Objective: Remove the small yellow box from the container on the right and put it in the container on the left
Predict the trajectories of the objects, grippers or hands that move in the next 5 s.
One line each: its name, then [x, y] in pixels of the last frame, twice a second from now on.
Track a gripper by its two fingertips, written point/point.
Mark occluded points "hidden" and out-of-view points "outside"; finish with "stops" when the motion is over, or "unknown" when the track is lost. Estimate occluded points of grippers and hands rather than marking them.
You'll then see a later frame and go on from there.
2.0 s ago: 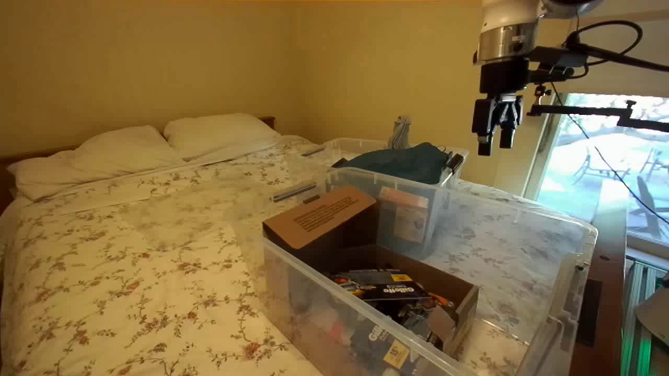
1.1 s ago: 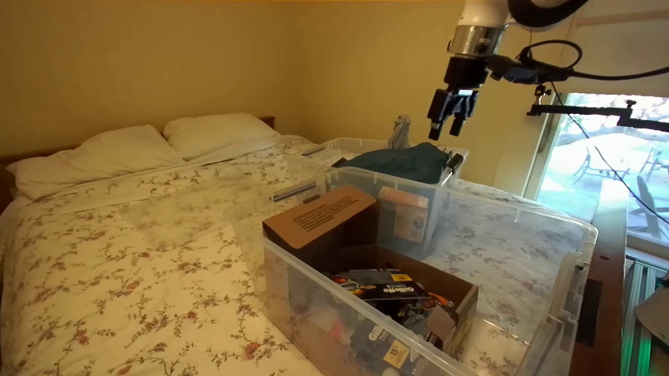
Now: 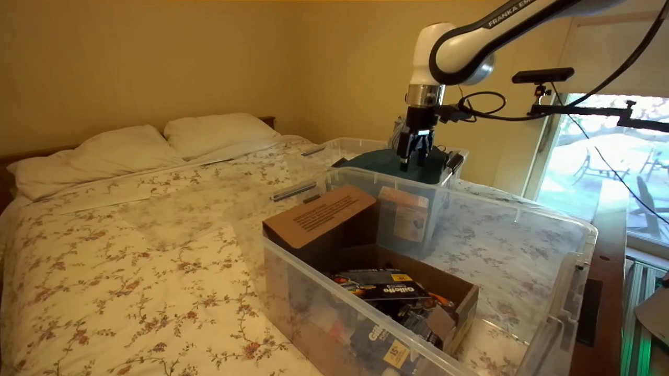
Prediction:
gripper: [420, 166]/[405, 172] [414, 188]/[398, 193] [401, 188]/[384, 194] [410, 197]/[390, 207] [422, 201]/[403, 212] [414, 201]/[406, 203] [409, 167]/[409, 167] [418, 169]/[411, 170] [411, 188]/[396, 186] [401, 183]/[389, 180] [399, 188]/[391, 188]

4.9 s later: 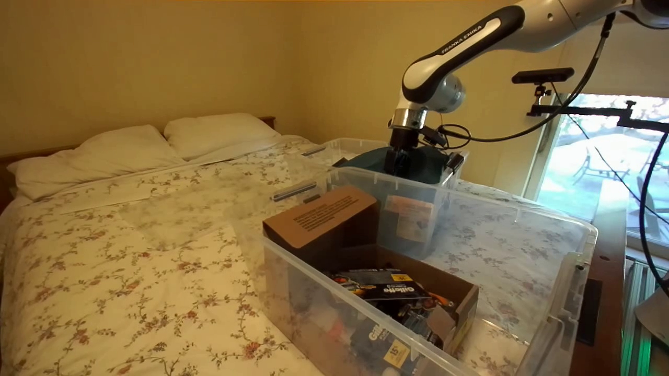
small yellow box: [408, 218] [408, 218] [408, 218] [408, 218] [406, 219] [404, 219] [403, 217] [406, 205] [401, 150] [407, 127] [416, 176]
gripper: [398, 188]/[389, 188] [414, 187]/[411, 187] [431, 199]/[431, 200] [433, 199]/[432, 199] [428, 203]/[422, 204] [426, 209]/[417, 212] [421, 213]/[419, 214] [421, 198]/[420, 198] [419, 145]/[419, 145] [430, 117]/[430, 117] [438, 160]/[438, 160]

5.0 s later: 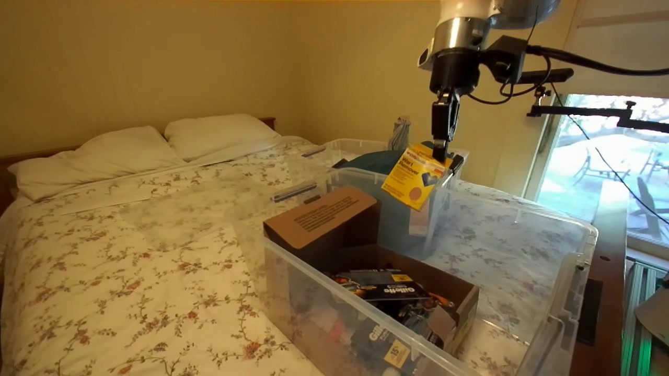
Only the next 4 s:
small yellow box: [416, 176] [415, 174] [419, 236] [406, 273] [402, 297] [400, 320] [398, 331] [396, 324] [394, 317]
gripper: [438, 160]/[438, 160] [437, 158]/[437, 158] [439, 214]/[439, 214] [423, 254]/[423, 254] [419, 257]/[419, 258] [416, 289]/[416, 289] [413, 315]/[412, 316] [405, 285]/[399, 294] [408, 234]/[395, 248]

